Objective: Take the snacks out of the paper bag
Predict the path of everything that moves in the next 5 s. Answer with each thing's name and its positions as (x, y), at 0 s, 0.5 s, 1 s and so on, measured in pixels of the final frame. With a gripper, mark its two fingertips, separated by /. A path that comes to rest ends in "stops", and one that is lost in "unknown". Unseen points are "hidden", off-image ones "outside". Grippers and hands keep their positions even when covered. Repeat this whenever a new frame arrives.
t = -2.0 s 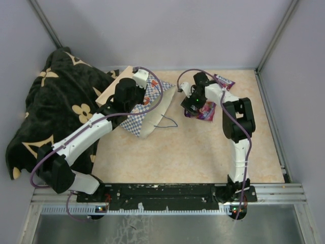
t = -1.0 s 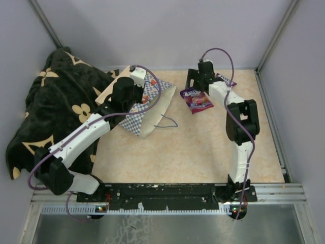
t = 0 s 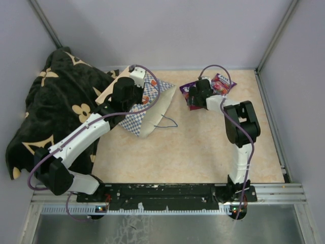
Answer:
purple candy packet: (194, 96) (192, 88) (192, 88) (192, 88) (195, 88) (196, 91) (195, 94) stops
robot's right gripper: (190, 103)/(203, 104) (188, 93)/(200, 96) (189, 94)/(204, 97) (185, 85)/(199, 80) (185, 91)/(199, 88) (188, 92)/(203, 94) (189, 90)/(202, 97) (187, 89)/(201, 96) (201, 92)/(215, 97) (220, 80)/(234, 84) (216, 90)/(229, 92)

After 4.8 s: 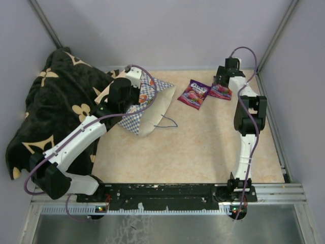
robot's right gripper: (217, 84)/(230, 87) (216, 92)/(229, 94) (221, 94)/(235, 97) (212, 89)/(227, 91) (185, 101)/(193, 100) (189, 102)/(197, 101) (176, 101)/(192, 105) (161, 95)/(175, 101) (156, 96)/(171, 102) (154, 96)/(169, 101) (161, 108)/(175, 112)

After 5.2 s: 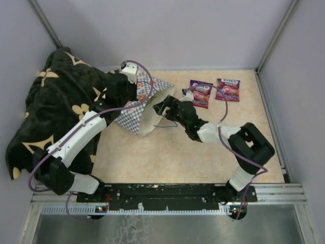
green candy packet: (147, 98) (147, 98) (147, 98) (147, 98) (147, 98) (152, 102) (173, 112) (204, 131) (202, 134) (207, 133) (224, 124)
robot's right gripper: (154, 105)/(166, 110) (149, 109)/(159, 114) (153, 104)/(162, 109) (154, 95)/(161, 101) (153, 94)/(159, 98) (155, 97)/(155, 97) (174, 110)/(174, 110) (195, 129)/(195, 129) (183, 126)/(200, 124) (196, 129)/(209, 130) (213, 118)/(227, 122)

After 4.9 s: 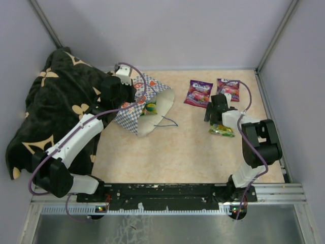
green candy packet: (223, 125) (228, 123) stops
green candy packet: (147, 106) (147, 106) (147, 106) (148, 106) (159, 111) (178, 119) (187, 123) (189, 124) (191, 126) (193, 125) (196, 123)
robot's right gripper: (210, 120)/(225, 123) (219, 117)/(235, 121) (169, 105)/(183, 107) (152, 105)/(162, 108) (149, 108)/(151, 109) (165, 124)/(165, 124) (200, 126)/(207, 124) (182, 122)/(200, 117) (191, 126)/(200, 126) (196, 127)/(203, 127) (197, 123)/(205, 125)

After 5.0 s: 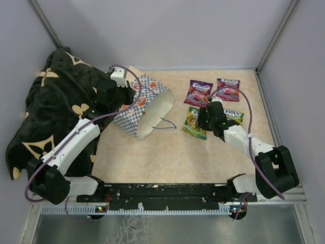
green candy packet: (230, 123) (230, 123) (230, 123) (230, 123) (230, 123) (230, 123) (230, 123) (228, 116) (228, 110) (227, 106) (227, 106)
green candy packet: (197, 123) (197, 123) (197, 123) (196, 121) (196, 116) (197, 115) (198, 114) (199, 114) (199, 114) (197, 110) (198, 105)
robot's left gripper: (133, 91)/(134, 91) (132, 89)/(133, 89) (131, 93)/(132, 93) (133, 91)/(148, 97) (161, 107)/(172, 120) (164, 110)/(164, 110) (164, 107)/(164, 107) (164, 107)/(164, 107) (164, 106)/(164, 106) (163, 101)/(163, 101) (159, 100)/(159, 100)
robot's right gripper: (197, 123)/(205, 124) (198, 120)/(207, 122) (201, 120)/(206, 121) (198, 122)/(203, 123) (198, 118)/(204, 118) (198, 118)/(213, 119) (218, 124)/(233, 131) (216, 114)/(229, 117) (208, 100)/(223, 104) (192, 118)/(206, 119) (196, 108)/(210, 106)

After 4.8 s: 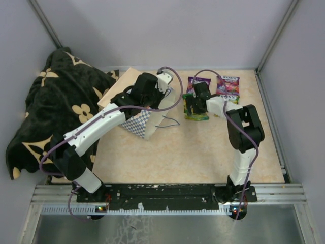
orange candy packet: hidden hidden (138, 111) (137, 112) (136, 113) hidden (135, 116) (154, 144) (182, 146) (197, 143) (196, 141)
robot's left gripper: (161, 100)/(161, 100) (158, 100)/(158, 100) (149, 95)/(149, 95) (141, 93)/(141, 93) (142, 98)/(142, 98) (142, 101)/(142, 101) (141, 102)/(141, 102) (136, 101)/(136, 101) stops
robot's right gripper: (190, 113)/(204, 111) (195, 110)/(208, 108) (194, 117)/(209, 117) (165, 104)/(175, 109) (143, 115)/(149, 121) (137, 116)/(142, 122) (137, 121)/(137, 121) (162, 138)/(162, 138) (192, 137)/(192, 137) (211, 145)/(211, 145) (205, 138)/(205, 139)

